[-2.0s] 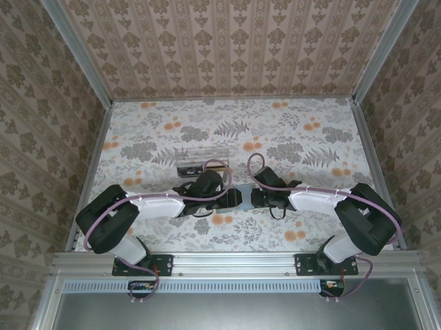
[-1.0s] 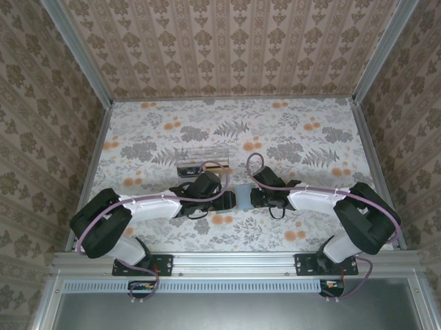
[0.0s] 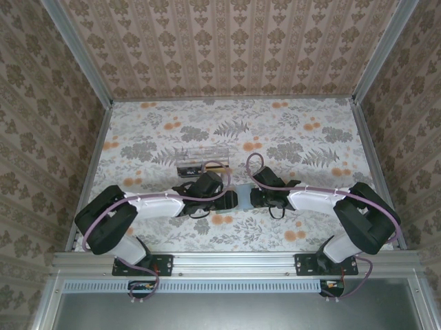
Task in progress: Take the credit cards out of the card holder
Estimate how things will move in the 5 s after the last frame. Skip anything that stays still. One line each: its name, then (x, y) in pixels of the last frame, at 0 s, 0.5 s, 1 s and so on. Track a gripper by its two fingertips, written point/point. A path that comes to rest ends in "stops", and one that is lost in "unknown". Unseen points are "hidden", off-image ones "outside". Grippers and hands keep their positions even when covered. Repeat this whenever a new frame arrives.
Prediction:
robot's left gripper: (220, 202)/(235, 201) (222, 201)/(242, 199) (223, 200)/(243, 199) (223, 200)/(243, 198) (223, 199)/(243, 198) (220, 196)/(238, 195) (221, 198)/(222, 198) stops
robot's right gripper: (253, 199)/(257, 199) (253, 199)/(257, 199) (253, 199)/(257, 199) (254, 191)/(262, 191) (254, 190)/(266, 189) (254, 190)/(262, 190) (239, 198)/(243, 198) (233, 196)/(237, 197) (234, 197)/(238, 198) (234, 197)/(237, 198) (239, 196)/(240, 197)

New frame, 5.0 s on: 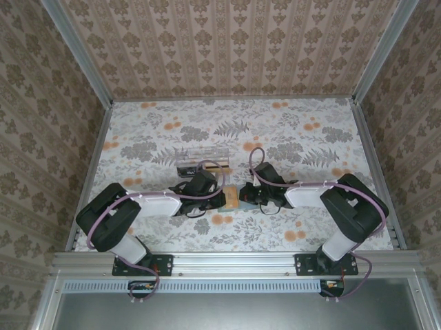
orange credit card: (231, 198) (231, 198) (231, 198) (231, 198) (230, 198) (233, 197) (238, 196) (248, 194) (254, 185) (232, 173) hidden
blue-green card holder: (238, 198) (238, 198) (238, 198) (238, 198) (238, 198) (238, 198) (239, 198) (244, 197) (250, 197) stops
robot's left gripper: (223, 200)/(224, 200) (223, 200)/(223, 200) (223, 200)/(223, 200) (223, 200)/(223, 200) (223, 200)/(223, 200) (222, 200)/(222, 200) (221, 201)/(222, 201) (221, 200)/(221, 200) (218, 191)/(220, 191) (176, 188)/(195, 184) (158, 198)/(177, 194)
robot's right gripper: (240, 196)/(240, 196) (241, 196)/(244, 197) (236, 196)/(239, 196) (233, 196)/(237, 197) (234, 197)/(235, 197) (240, 197)/(240, 197) (243, 197)/(243, 197) (255, 194)/(255, 194) (265, 189)/(266, 189) (239, 171)/(239, 170) (218, 174)/(218, 173)

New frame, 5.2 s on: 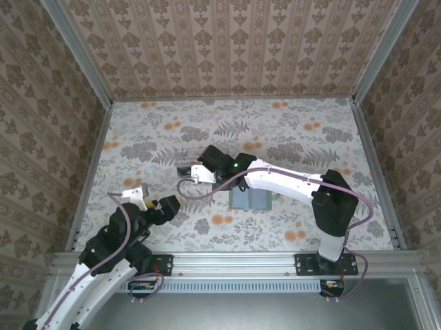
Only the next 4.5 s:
robot's left gripper: (157, 201)/(176, 196) (155, 203)/(175, 199) (155, 204)/(174, 199) (154, 205)/(174, 200) (154, 205)/(174, 200) (155, 206)/(177, 199) (158, 180)/(183, 173) (109, 169)/(133, 158) (113, 171)/(136, 162) (129, 161)/(153, 158)
robot's right gripper: (217, 174)/(217, 174) (215, 164)/(215, 163) (218, 166)/(218, 166) (218, 166)/(218, 164) (217, 168)/(217, 160) (238, 148)/(255, 131) (281, 156)/(308, 152) (302, 149)/(328, 152) (303, 149)/(328, 152) (299, 153)/(323, 155)

